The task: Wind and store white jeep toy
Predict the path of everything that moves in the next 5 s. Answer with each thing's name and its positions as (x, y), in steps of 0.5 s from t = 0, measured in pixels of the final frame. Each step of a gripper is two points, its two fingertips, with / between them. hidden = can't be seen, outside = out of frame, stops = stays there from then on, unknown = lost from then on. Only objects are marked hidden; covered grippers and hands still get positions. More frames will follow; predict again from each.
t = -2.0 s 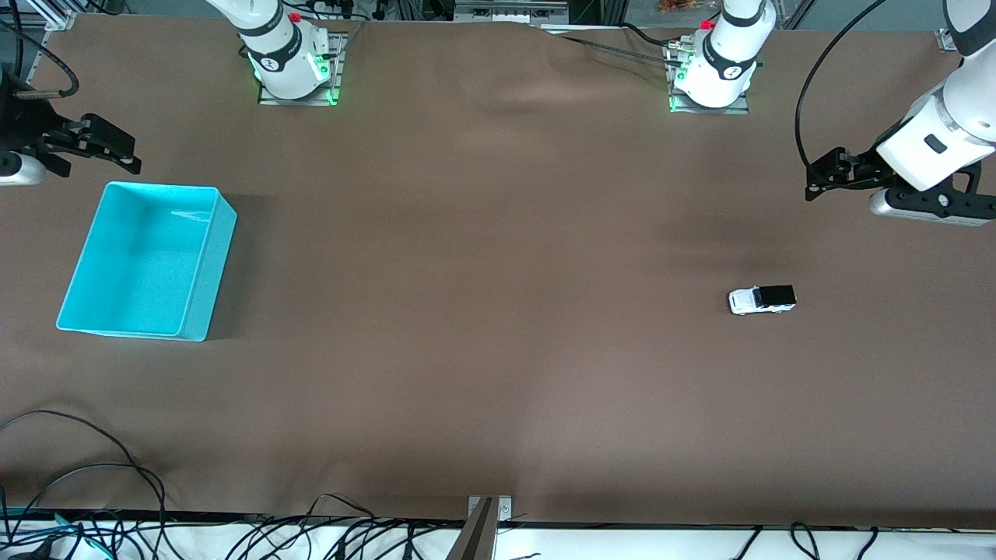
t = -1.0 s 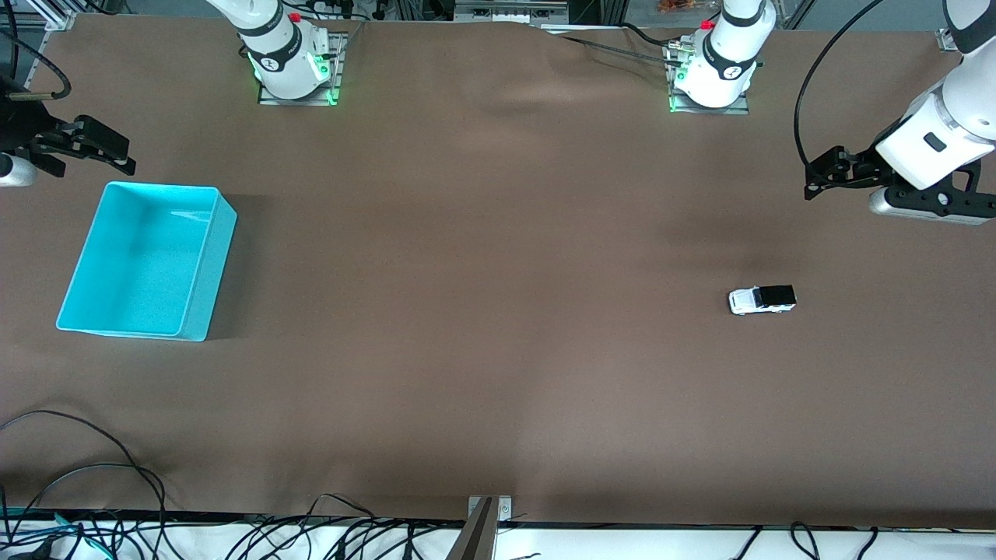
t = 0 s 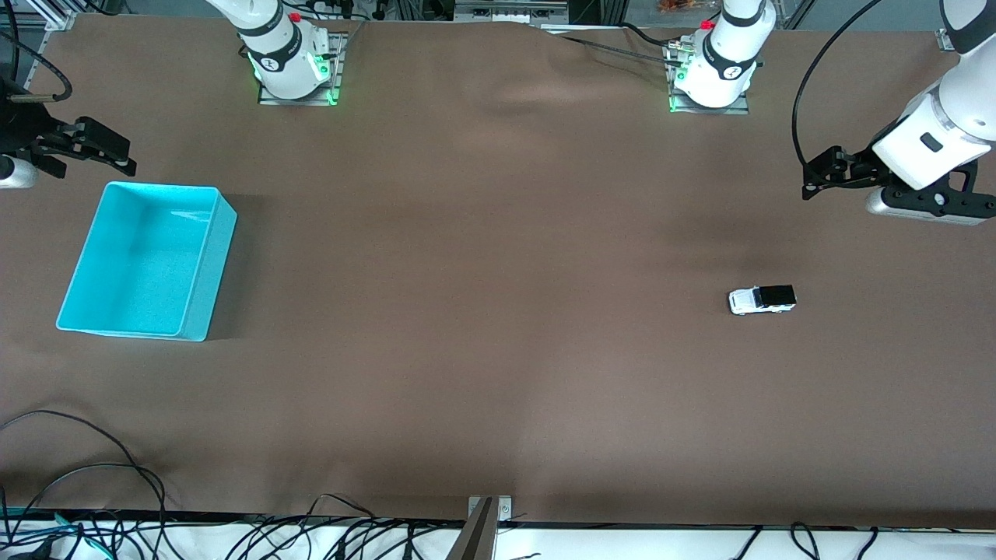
robot's left gripper: (806, 193)/(866, 200) (806, 193)/(866, 200) (806, 193)/(866, 200) (806, 193)/(865, 201) (808, 197)/(868, 205) (807, 197)/(867, 212) (819, 194)/(876, 222) (829, 193)/(876, 235) (828, 198)/(861, 247) (827, 224)/(841, 275) (822, 242)/(830, 290)

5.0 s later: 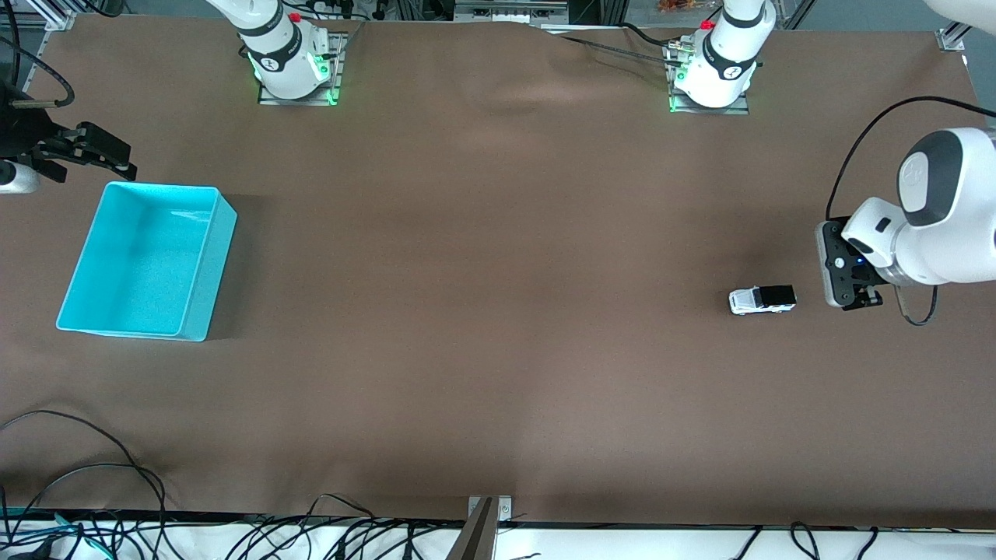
white jeep toy: (763, 299) (763, 299) (763, 299) (763, 299) (760, 298) (764, 296) (795, 294) (821, 292) (833, 291) (842, 290) (846, 289)
robot's left gripper: (822, 242)/(830, 290) (805, 274)/(810, 318) (780, 279)/(786, 320) (766, 275)/(773, 314) (761, 286)/(765, 307) (766, 285)/(769, 307) (799, 284)/(801, 305) (824, 283)/(827, 304) (837, 282)/(841, 303) (845, 281)/(848, 302) (848, 281)/(851, 301)

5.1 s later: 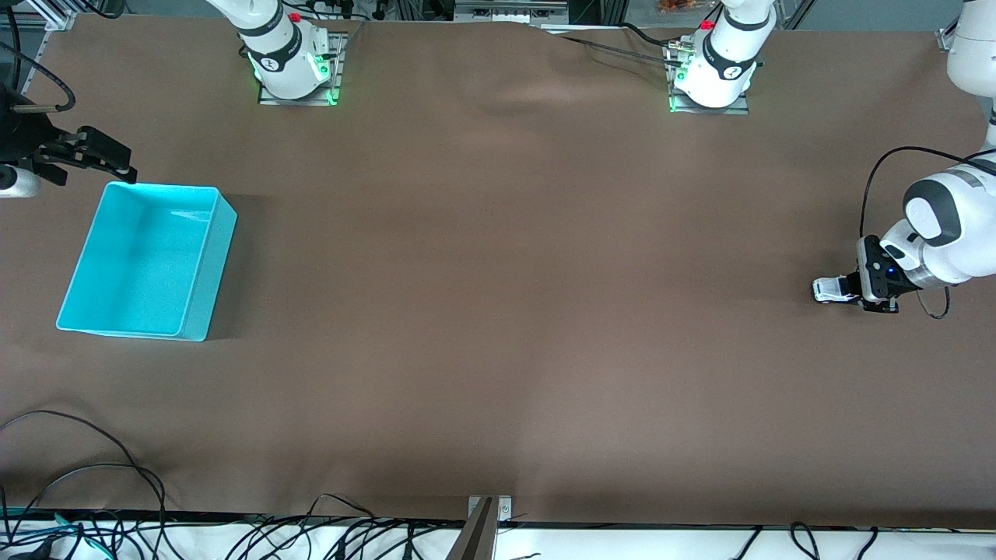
white jeep toy: (847, 289) (839, 289) (808, 289) (742, 287) (666, 286) (575, 285) (484, 284) (411, 283) (367, 283) (358, 282) (358, 282)
robot's left gripper: (849, 280)/(852, 301) (854, 276)/(858, 304) (872, 266)/(878, 306) (885, 251)/(903, 292) (869, 246)/(896, 281) (838, 233)/(876, 261) (817, 217)/(863, 243) (819, 210)/(877, 234) (825, 223)/(884, 241) (824, 171)/(887, 186) (831, 165)/(894, 180)

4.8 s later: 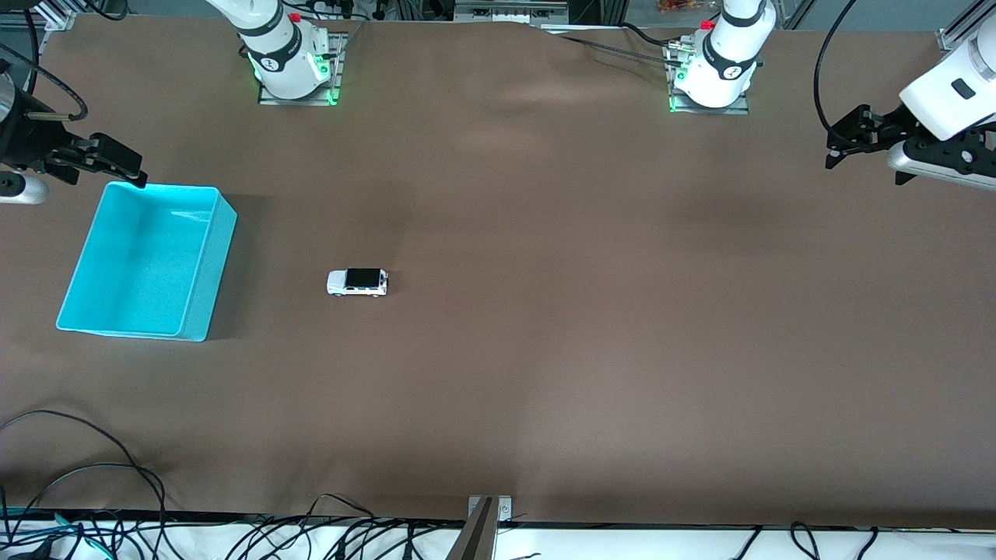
robot's right gripper: (78, 178)/(141, 181) (96, 187)/(156, 189) (126, 196)/(184, 197) (182, 217)/(236, 217) (220, 231)/(269, 233) (262, 243)/(306, 249) (300, 256)/(336, 275) (320, 256)/(342, 287) (333, 253)/(341, 290) (349, 254)/(354, 291) (355, 256)/(360, 293)

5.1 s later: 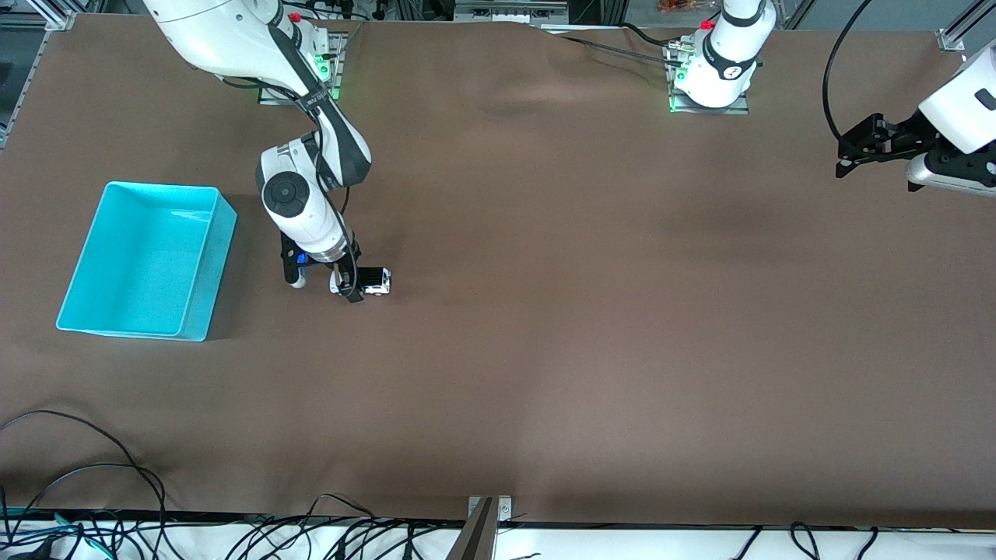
white jeep toy: (359, 282) (359, 275) (355, 274) (337, 267) (289, 251) (225, 238) (157, 225) (114, 218) (118, 232) (139, 242) (158, 247)
robot's right gripper: (356, 257)/(362, 293) (360, 266)/(363, 288) (358, 267)/(361, 288) (336, 259)/(343, 281) (289, 238)/(306, 257) (215, 229)/(238, 243) (144, 220)/(169, 229) (94, 210)/(122, 216) (107, 230)/(134, 235) (130, 239)/(155, 244) (145, 242)/(170, 247)

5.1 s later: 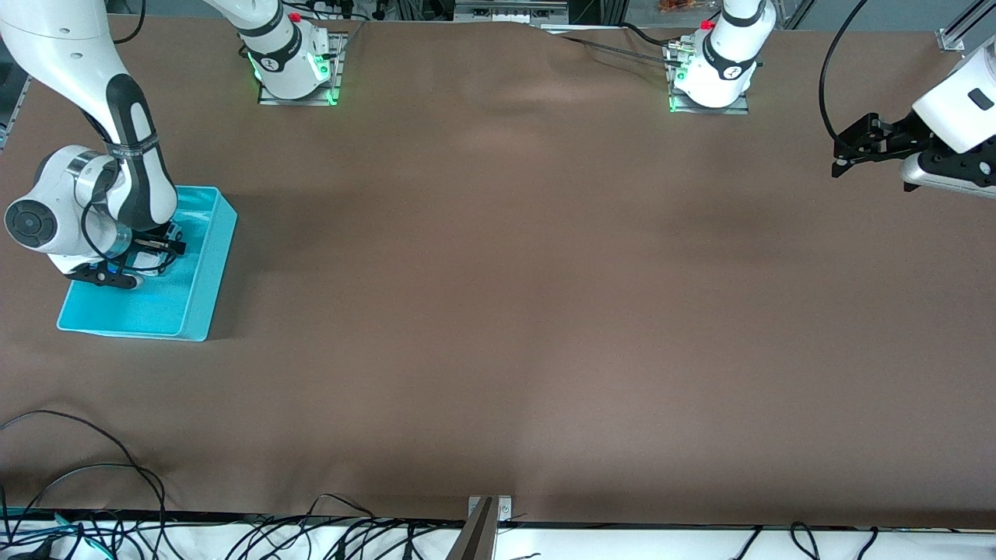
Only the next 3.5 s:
robot's right gripper: (146, 242)/(171, 247) (150, 239)/(178, 245) (126, 222)/(168, 230) (94, 188)/(137, 196) (30, 142)/(83, 148) (90, 139)/(150, 146) (90, 156)/(149, 162) (84, 150)/(145, 154)

